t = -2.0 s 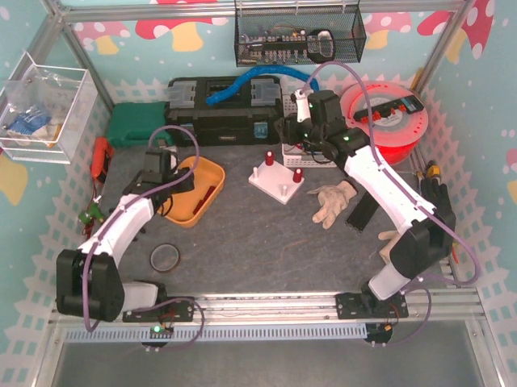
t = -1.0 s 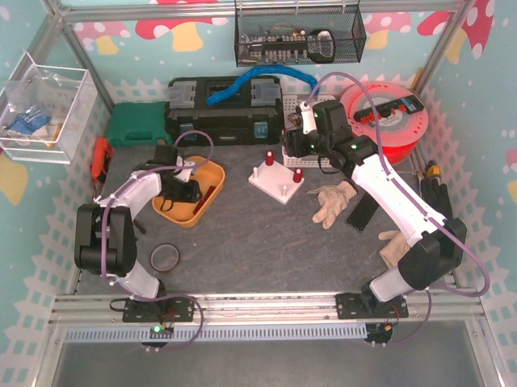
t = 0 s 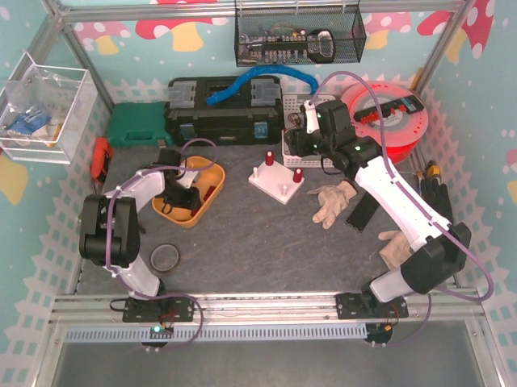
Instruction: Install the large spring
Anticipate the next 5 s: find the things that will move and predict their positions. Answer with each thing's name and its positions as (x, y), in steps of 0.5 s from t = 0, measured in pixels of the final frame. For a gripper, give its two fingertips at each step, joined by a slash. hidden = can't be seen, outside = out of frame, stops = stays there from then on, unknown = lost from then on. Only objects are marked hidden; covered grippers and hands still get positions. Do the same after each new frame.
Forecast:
red spring: (195, 209) (193, 211) (192, 209) (193, 192) (202, 169) (217, 161) (218, 163) (219, 161) (220, 161) (251, 166) (279, 175)
robot's left gripper: (189, 204)/(199, 205) (188, 207)/(199, 208) (190, 208)/(197, 209) (187, 188)/(193, 189) (203, 164)/(210, 166) (214, 160)/(220, 165) (215, 161)/(221, 166) (217, 161)/(222, 167) (217, 162)/(223, 168) (204, 153)/(228, 172) (187, 150)/(216, 158)
robot's right gripper: (286, 137)/(307, 132) (287, 138)/(309, 134) (287, 138)/(309, 133) (288, 137)/(310, 133) (261, 121)/(280, 118) (226, 145)/(239, 143) (217, 156)/(228, 154) (216, 163)/(227, 161) (218, 163)/(223, 162) (245, 158)/(251, 156) (280, 172)/(287, 170)

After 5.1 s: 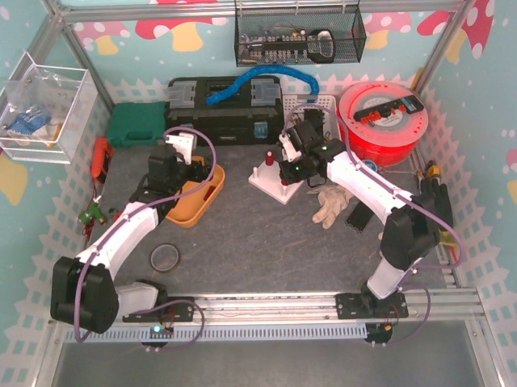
red spring: (285, 178) (284, 180) (284, 182) (284, 188) (284, 192) stops
robot's left gripper: (186, 151)/(214, 156) (186, 155)/(214, 157) (186, 155)/(214, 158) (186, 156)/(214, 158) (183, 157)/(208, 155) (189, 178)/(202, 175) (196, 188)/(207, 187) (198, 192)/(210, 191) (194, 190)/(206, 189) (199, 191)/(212, 190) (199, 192)/(212, 192)
robot's right gripper: (282, 176)/(289, 173) (281, 177)/(289, 174) (281, 179)/(288, 176) (281, 185)/(288, 182) (277, 185)/(290, 180) (272, 158)/(296, 150) (273, 160)/(299, 152) (275, 157)/(301, 150) stops

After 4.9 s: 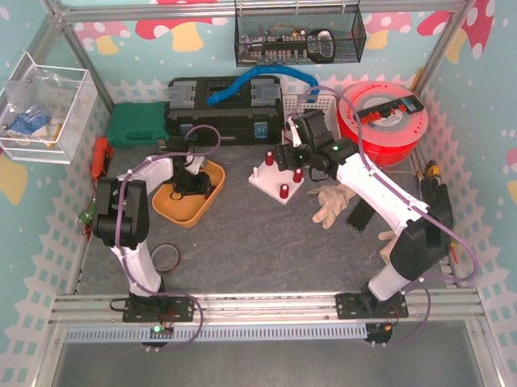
red spring: (210, 193) (209, 192) (208, 193) (206, 193) (205, 190) (204, 182) (219, 153) (242, 153) (253, 151) (255, 150) (265, 147)
robot's left gripper: (199, 192)/(212, 192) (199, 191)/(212, 191) (199, 192)/(212, 193) (199, 190)/(210, 191) (200, 192)/(210, 192) (201, 188)/(208, 188) (213, 147)/(219, 147) (244, 156)/(250, 162) (252, 152)/(257, 159) (249, 149)/(258, 161) (217, 149)/(242, 160)
robot's right gripper: (276, 156)/(303, 150) (276, 156)/(303, 150) (276, 156)/(303, 150) (277, 156)/(303, 149) (278, 154)/(305, 148) (277, 153)/(306, 145) (272, 137)/(300, 130) (253, 143)/(269, 138) (248, 153)/(258, 150) (251, 151)/(257, 150) (263, 141)/(270, 139)

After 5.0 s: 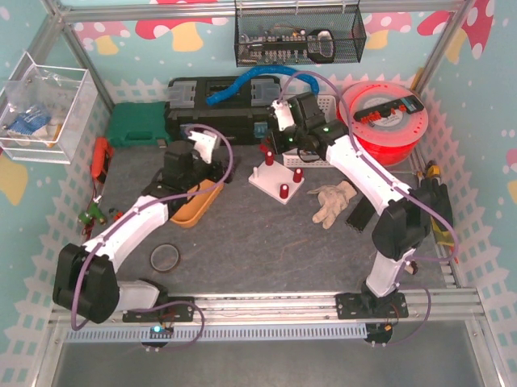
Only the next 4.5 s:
red spring: (266, 147) (258, 153) (254, 163) (255, 167) (255, 173) stops
robot's left gripper: (214, 149)/(240, 159) (200, 162)/(224, 160) (198, 164)/(222, 163) (197, 166)/(221, 164) (196, 166)/(220, 164) (182, 152)/(209, 151) (157, 161)/(188, 157) (162, 171)/(191, 171) (159, 174)/(187, 173) (157, 172)/(186, 171)
robot's right gripper: (264, 141)/(271, 139) (254, 154)/(260, 150) (251, 161)/(258, 157) (252, 166)/(259, 162) (251, 170)/(264, 163) (290, 137)/(321, 130) (332, 167)/(365, 161) (356, 178)/(388, 178) (351, 173)/(381, 172) (349, 176)/(380, 174)

